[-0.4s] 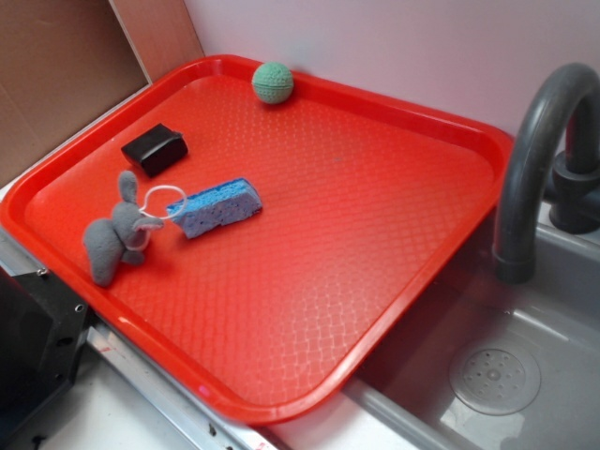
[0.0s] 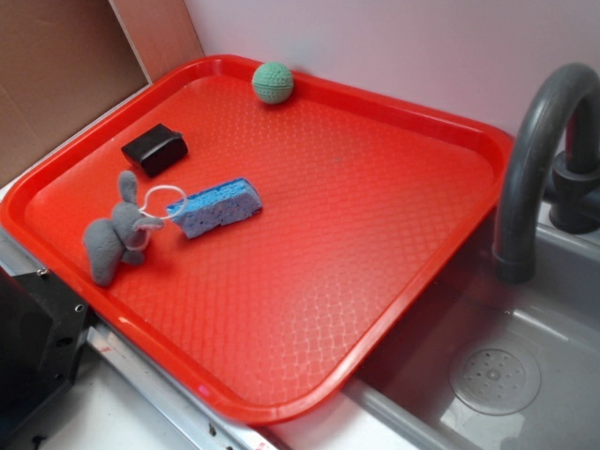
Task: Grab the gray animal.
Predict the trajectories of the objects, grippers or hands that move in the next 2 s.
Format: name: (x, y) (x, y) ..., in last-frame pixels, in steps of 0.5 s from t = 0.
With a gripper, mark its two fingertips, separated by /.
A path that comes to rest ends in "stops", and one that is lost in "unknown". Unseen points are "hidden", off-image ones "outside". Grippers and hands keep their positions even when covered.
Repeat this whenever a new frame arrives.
black robot gripper: outside (19, 118)/(28, 99) (60, 188)/(67, 165) (89, 226)/(95, 191) (117, 265)/(123, 217)

